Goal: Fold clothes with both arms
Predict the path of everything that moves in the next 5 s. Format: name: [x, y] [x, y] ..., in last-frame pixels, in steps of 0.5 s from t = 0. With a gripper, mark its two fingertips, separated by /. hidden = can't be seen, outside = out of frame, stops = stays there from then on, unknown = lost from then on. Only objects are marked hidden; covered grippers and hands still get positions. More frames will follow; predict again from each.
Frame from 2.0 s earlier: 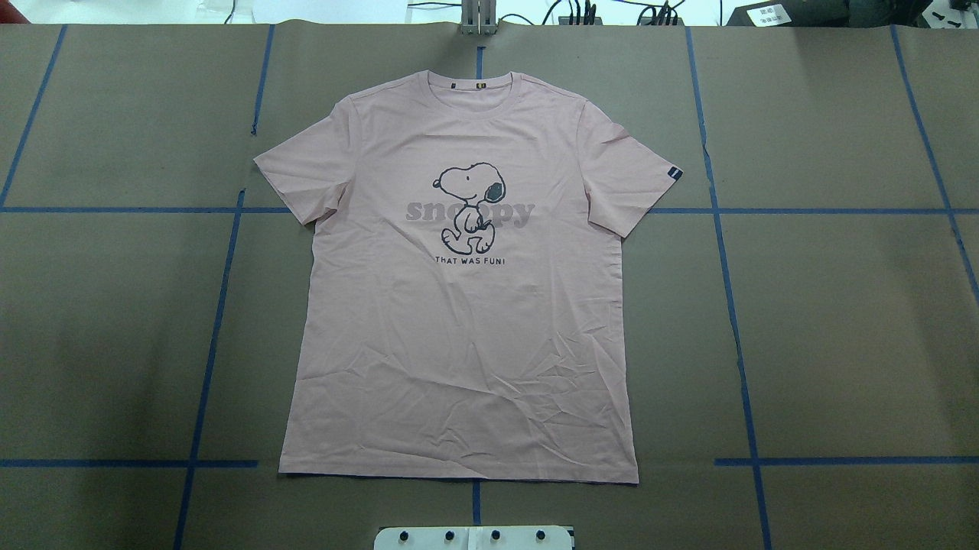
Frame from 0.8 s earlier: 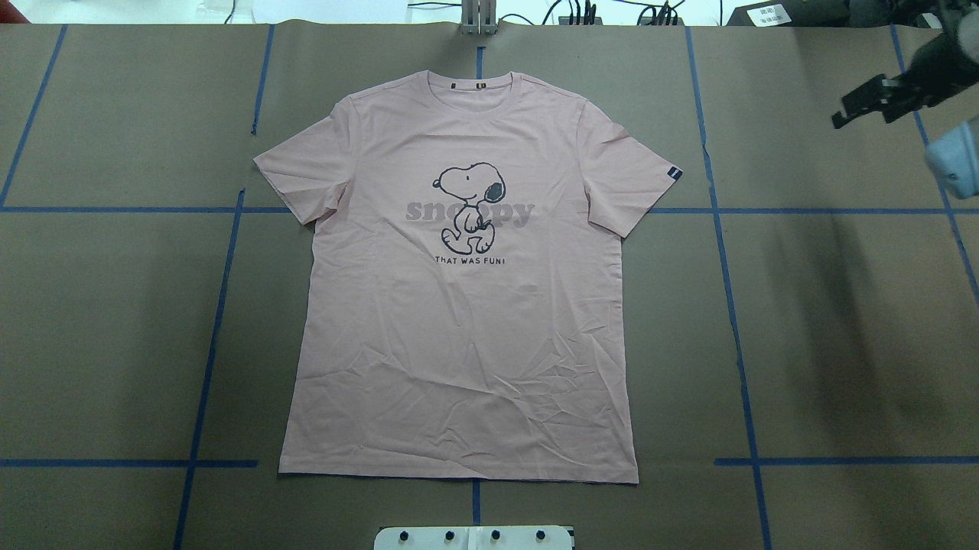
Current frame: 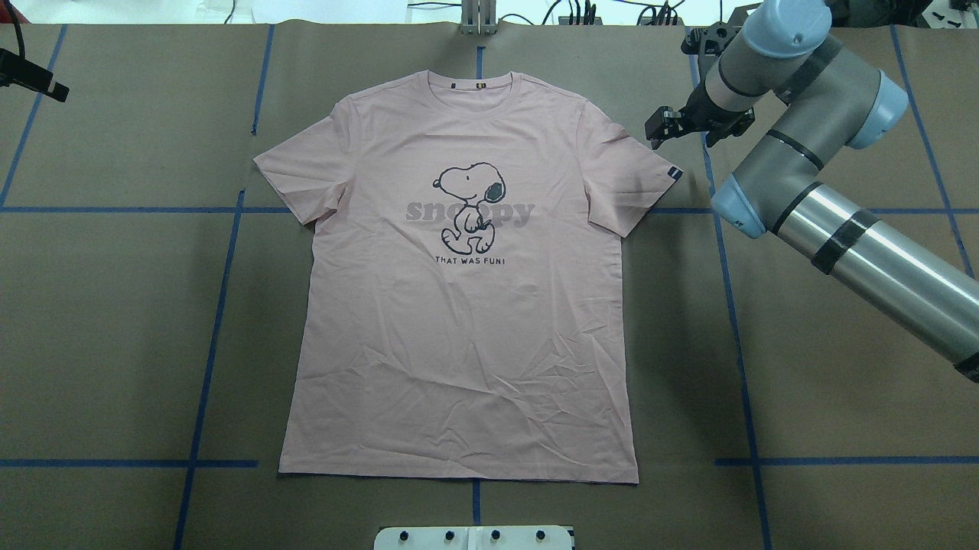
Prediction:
robot's left gripper: [14, 82]/[64, 97] [20, 80]/[70, 94] [20, 80]/[70, 93] [20, 79]/[70, 93] [20, 79]/[70, 93] [20, 79]/[70, 93] [18, 82]/[68, 96] [16, 85]/[66, 98] [18, 82]/[68, 96] [38, 86]/[88, 98] [159, 111]/[212, 111]
robot's right gripper: [656, 145]/[705, 143] [652, 163]/[701, 160] [654, 170]/[699, 167] [658, 174]/[691, 171] [668, 171]/[670, 171] [646, 160]/[648, 159] [596, 162]/[597, 162] [541, 146]/[543, 146] [509, 146]/[518, 145] [488, 152]/[529, 150] [529, 152]/[587, 156]

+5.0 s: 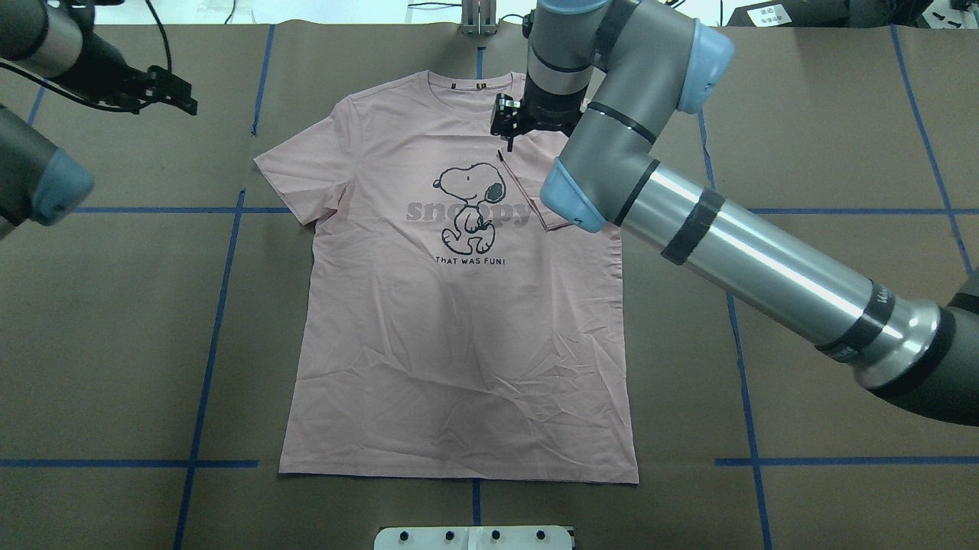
robot's left gripper: [159, 111]/[212, 111] [228, 140]/[279, 138] [238, 158]/[288, 157] [241, 162]/[287, 161] [262, 160]/[281, 160] [278, 155]/[278, 155] [333, 131]/[334, 131] [409, 139]/[410, 139] [420, 143]/[428, 140] [397, 167]/[443, 151] [328, 223]/[385, 214]
robot's right gripper: [529, 152]/[587, 156] [600, 175]/[661, 175] [602, 175]/[663, 175] [602, 175]/[662, 175] [601, 174]/[662, 174] [604, 171]/[665, 171] [605, 170]/[666, 170] [609, 170]/[670, 170] [611, 171]/[672, 172] [613, 205]/[675, 207] [596, 318]/[659, 326]

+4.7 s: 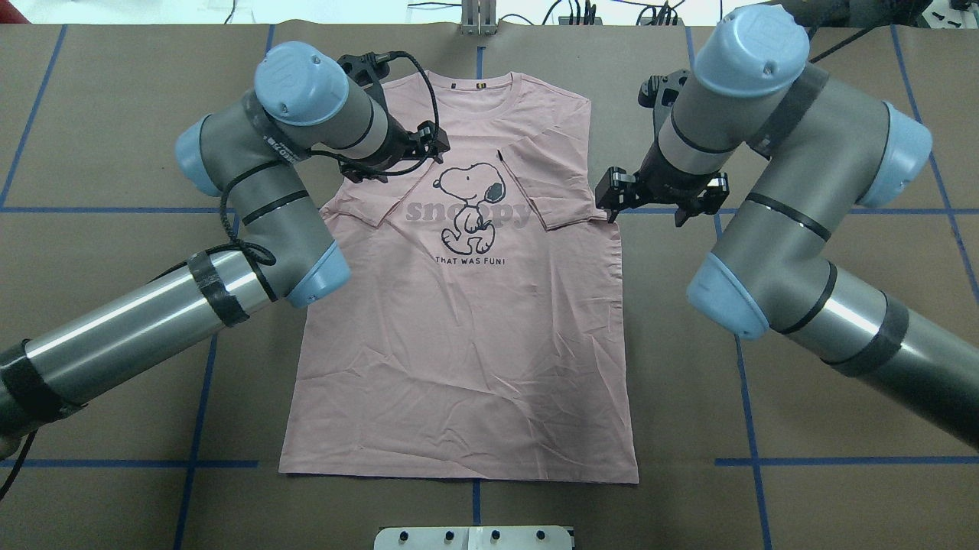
robot's left gripper: [372, 192]/[424, 177] [282, 244]/[342, 240] [255, 255]/[316, 252] [255, 254]/[316, 252] [255, 254]/[317, 252] [255, 254]/[317, 252] [257, 254]/[318, 252] [257, 256]/[318, 253] [249, 320]/[309, 304] [266, 427]/[324, 403] [255, 455]/[313, 429]
robot's right gripper: [607, 252]/[670, 257] [588, 373]/[650, 382] [601, 452]/[662, 461] [600, 463]/[661, 472] [600, 464]/[660, 472] [602, 463]/[660, 471] [622, 462]/[637, 464] [626, 460]/[626, 460] [623, 452]/[623, 452] stops

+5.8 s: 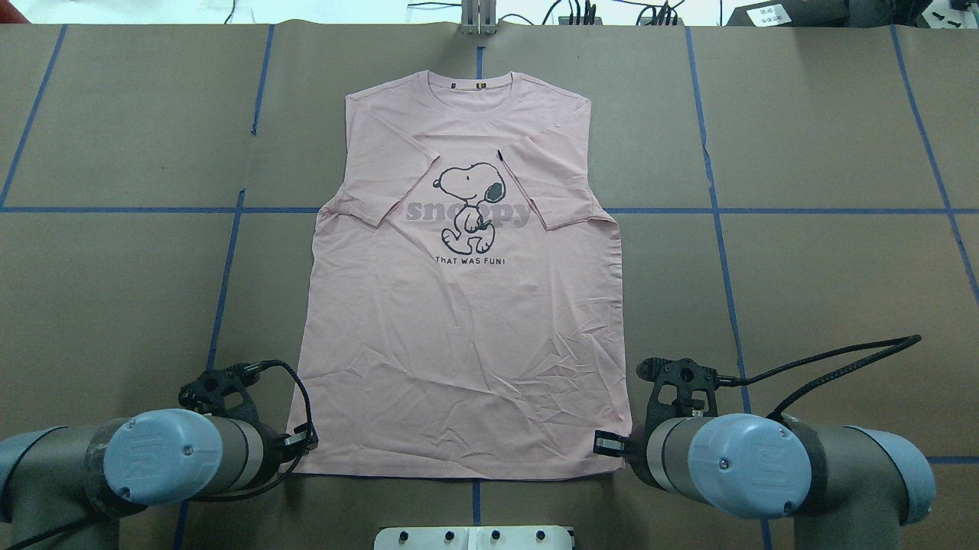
pink Snoopy T-shirt: [463, 284] [463, 284] [465, 289] [461, 337] [459, 329] [457, 301] [456, 274] [453, 259] [451, 252] stops
robot's left gripper: [268, 461]/[310, 442] [293, 453]/[294, 453] [296, 458]/[297, 457] [276, 545]/[277, 545] [257, 535]/[258, 534] [264, 375]/[266, 375] [277, 253]/[278, 253] [286, 198]/[287, 198] [273, 178]/[274, 178] [284, 170]/[285, 170] [291, 171]/[293, 170]
robot's right gripper: [622, 447]/[622, 447] [622, 446]/[622, 446] [624, 456]/[624, 456] [659, 516]/[660, 516] [674, 497]/[674, 497] [628, 331]/[629, 331] [606, 211]/[606, 211] [585, 158]/[586, 158] [596, 138]/[596, 138] [589, 141]/[590, 142] [576, 156]/[578, 156]

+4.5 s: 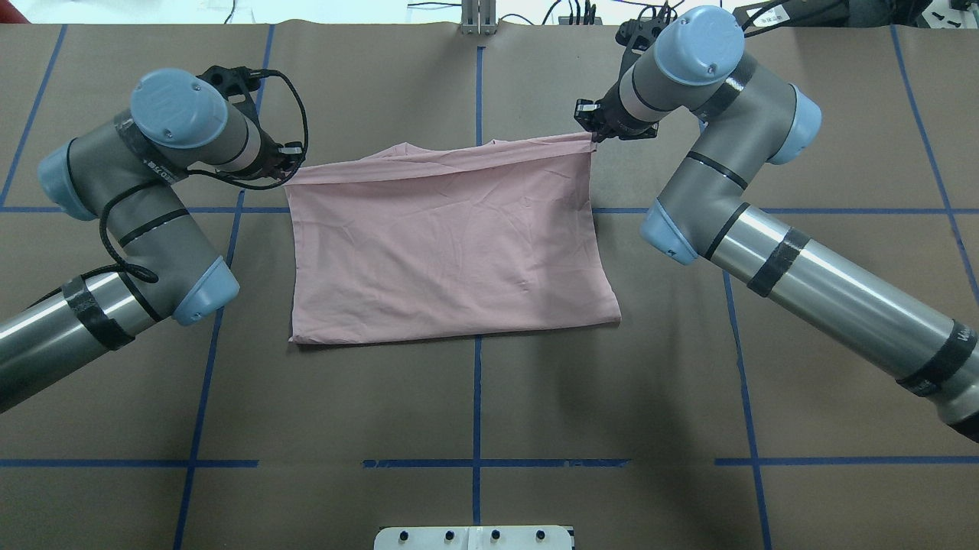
pink Snoopy T-shirt: [450, 241] [450, 244] [450, 244] [450, 244] [450, 244] [450, 244] [450, 244] [450, 244] [459, 252] [495, 294] [545, 354]
robot's left gripper: [283, 171]/[284, 171] [291, 170]/[292, 170] [278, 179]/[314, 172] [278, 172]/[332, 161] [285, 172]/[340, 159] [288, 177]/[344, 163] [290, 179]/[345, 165] [291, 179]/[346, 165] [292, 178]/[348, 164] [299, 180]/[354, 166] [312, 196]/[367, 181]
robot's right gripper: [591, 140]/[591, 140] [576, 155]/[577, 156] [566, 159]/[598, 164] [565, 214]/[616, 224] [572, 264]/[623, 277] [576, 283]/[629, 295] [581, 295]/[633, 307] [588, 306]/[618, 312] [609, 319]/[610, 319] [661, 377]/[663, 377] [699, 520]/[701, 520]

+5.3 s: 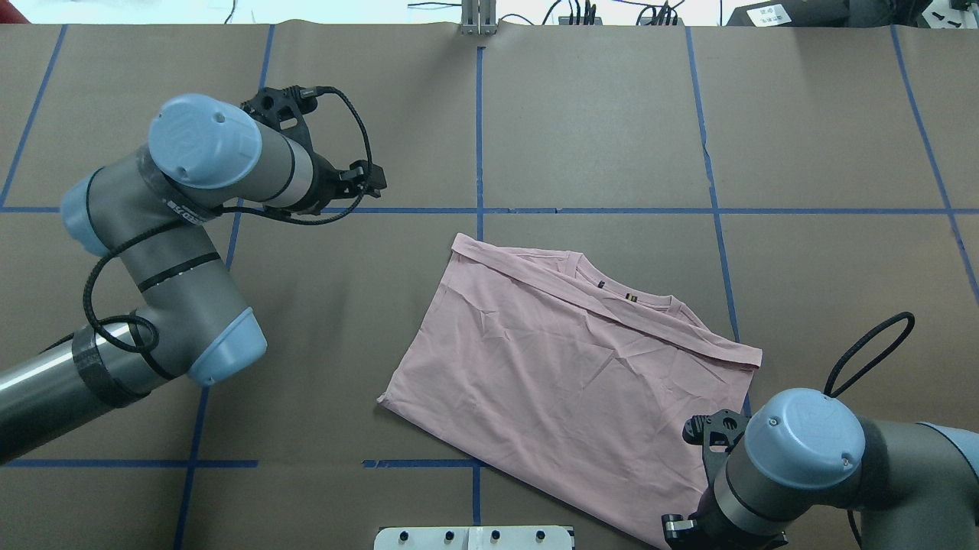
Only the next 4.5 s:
pink Snoopy T-shirt: [572, 387] [572, 387] [572, 387] [572, 387] [572, 387] [571, 385] [556, 368] [537, 346] [506, 305] [494, 281]
robot's left gripper: [321, 207]/[375, 192] [354, 307]/[408, 281] [379, 417]/[429, 384] [375, 417]/[424, 384] [377, 405]/[409, 383] [388, 392]/[389, 391] [372, 331]/[373, 330] [371, 231]/[372, 230] [390, 159]/[391, 159] [414, 128]/[415, 128]
robot's right gripper: outside [634, 460]/[698, 476] [635, 373]/[701, 397] [636, 362]/[702, 387] [637, 360]/[702, 386] [635, 359]/[701, 384] [631, 355]/[697, 381] [634, 349]/[699, 375] [637, 342]/[701, 369] [637, 340]/[701, 367]

